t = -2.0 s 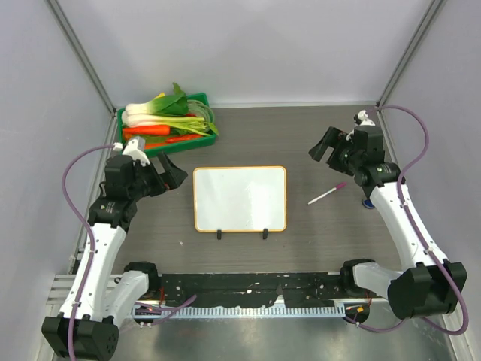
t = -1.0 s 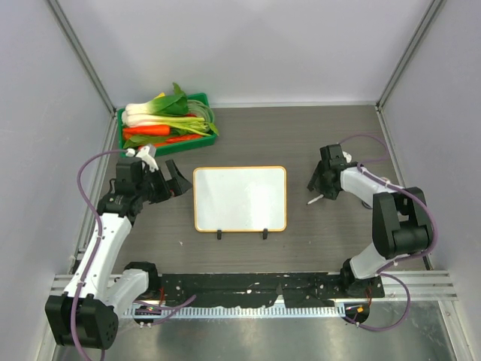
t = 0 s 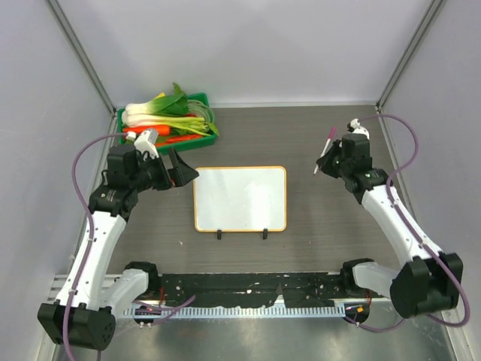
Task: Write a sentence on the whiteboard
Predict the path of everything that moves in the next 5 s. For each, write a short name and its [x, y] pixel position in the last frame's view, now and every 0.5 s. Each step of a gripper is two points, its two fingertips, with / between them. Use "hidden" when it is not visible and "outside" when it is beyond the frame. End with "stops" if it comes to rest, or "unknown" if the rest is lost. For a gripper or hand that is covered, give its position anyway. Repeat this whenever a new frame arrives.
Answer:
white marker with magenta cap: [325, 151] [306, 143] [304, 147] [307, 146] [280, 145] [254, 148] [251, 161] [253, 168] [253, 171] [253, 173] [253, 176]
robot's left gripper: [178, 176]/[198, 173] [252, 175]/[271, 180] [286, 173]/[300, 177] [298, 174]/[299, 174] [274, 172]/[274, 172] [241, 177]/[242, 178] [238, 190]/[239, 190] [238, 196]/[238, 196] [237, 198]/[238, 198] [237, 200]/[237, 201] [236, 202]/[236, 203]
robot's right gripper: [320, 163]/[320, 163] [302, 157]/[302, 157] [299, 164]/[300, 164] [298, 165]/[299, 165] [292, 157]/[306, 163] [273, 158]/[281, 158] [238, 177]/[244, 174] [238, 175]/[241, 173] [240, 179]/[241, 178] [241, 182]/[241, 181] [241, 186]/[242, 184]

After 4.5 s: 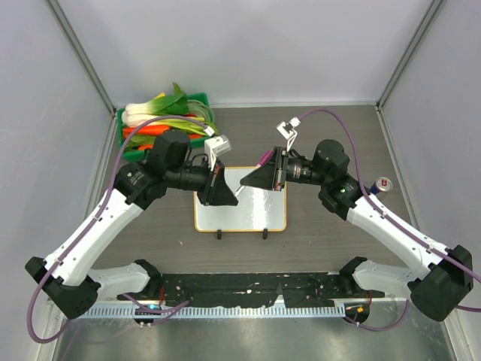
white marker with magenta cap: [253, 174] [253, 176] [253, 178] [252, 179] [251, 180] [249, 179] [249, 166] [263, 163] [283, 172] [290, 181] [290, 182]
robot's left gripper: [237, 200]/[237, 201] [236, 202]/[236, 203] [236, 205]/[236, 205] [236, 206]/[236, 206] [236, 208]/[236, 208] [230, 206]/[238, 217] [210, 208]/[230, 216] [198, 212]/[220, 215] [204, 237]/[228, 239] [211, 240]/[227, 240] [215, 234]/[223, 234]
robot's right gripper: [241, 182]/[241, 181] [241, 186]/[242, 185] [243, 189]/[243, 187] [242, 189]/[242, 188] [241, 189]/[241, 189] [240, 188]/[241, 188] [244, 165]/[246, 165] [259, 169]/[261, 169] [279, 174]/[281, 174] [284, 183]/[287, 183] [283, 185]/[285, 185]

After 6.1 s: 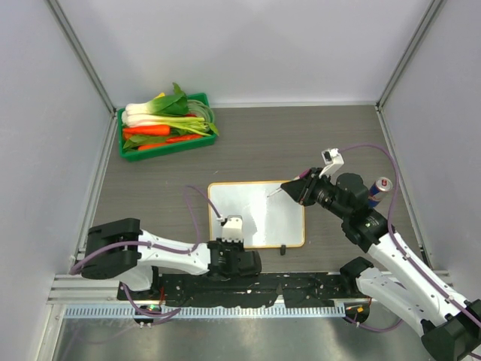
robot's left gripper: [236, 252]/[238, 252] [234, 260]/[252, 261] [237, 261]/[262, 266] [233, 220]/[257, 225] [200, 201]/[223, 200] [188, 205]/[208, 202] [191, 211]/[210, 207] [191, 212]/[210, 208] [191, 214]/[210, 209] [194, 218]/[212, 212] [205, 222]/[219, 216]

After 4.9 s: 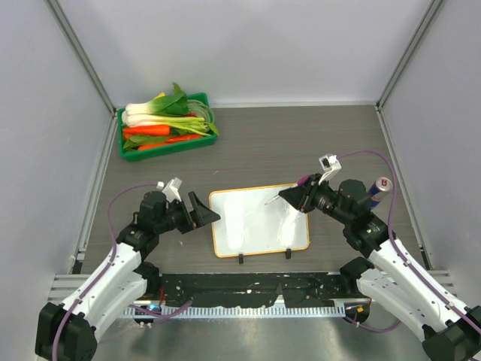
white marker with magenta cap: [288, 190] [280, 193] [270, 197] [262, 199] [262, 195] [262, 192] [262, 190] [262, 192] [263, 193] [264, 193] [268, 195]
robot's left gripper: [204, 222]/[219, 215] [210, 215]/[223, 211] [206, 214]/[220, 210] [198, 188]/[215, 188] [237, 206]/[249, 217] [247, 210]/[249, 212] [248, 213]/[249, 213] [248, 215]/[248, 216] [248, 217]/[248, 217] [245, 214]/[248, 219] [227, 201]/[244, 213]
robot's right gripper: [280, 193]/[282, 192] [277, 195]/[278, 194] [267, 197]/[268, 197] [255, 202]/[257, 201] [254, 198]/[256, 198] [254, 199]/[256, 198] [250, 202]/[255, 198] [249, 203]/[253, 200] [249, 204]/[251, 202] [250, 204]/[250, 203] [258, 200]/[259, 200]

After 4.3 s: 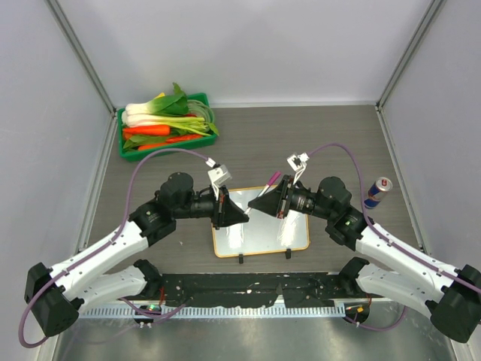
robot's left gripper: [248, 217]/[248, 218] [235, 202]/[249, 218] [206, 196]/[228, 200] [195, 209]/[212, 201] [198, 211]/[213, 204] [202, 212]/[215, 205] [208, 207]/[218, 203] [216, 210]/[225, 208] [224, 212]/[228, 213] [225, 215]/[226, 215] [222, 216]/[223, 217]
robot's right gripper: [250, 203]/[250, 203] [254, 203]/[255, 202] [263, 198]/[264, 198] [265, 197]/[267, 197] [265, 197]/[267, 197] [265, 197]/[267, 196] [263, 196]/[264, 195] [261, 197]/[263, 196] [259, 198]/[260, 197] [252, 195]/[254, 194] [249, 194]/[252, 193]

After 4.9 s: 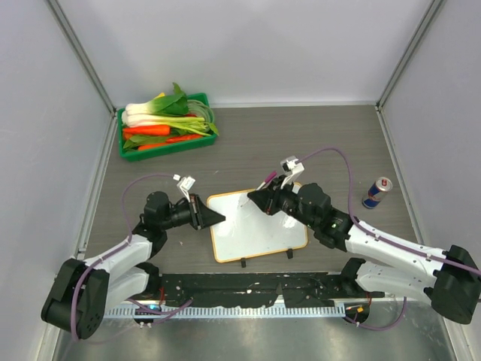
white marker with magenta cap: [258, 190] [255, 188] [253, 187] [250, 186] [249, 188] [248, 189] [248, 191] [245, 194] [244, 193] [247, 191] [250, 188]
robot's right gripper: [250, 194]/[252, 193] [248, 190]/[250, 189] [242, 192]/[245, 191] [242, 189]/[244, 189] [237, 191]/[239, 190] [238, 193]/[241, 192] [242, 196]/[244, 195] [239, 199]/[241, 198] [236, 199]/[238, 198] [241, 192]/[243, 192] [242, 193]/[244, 192]

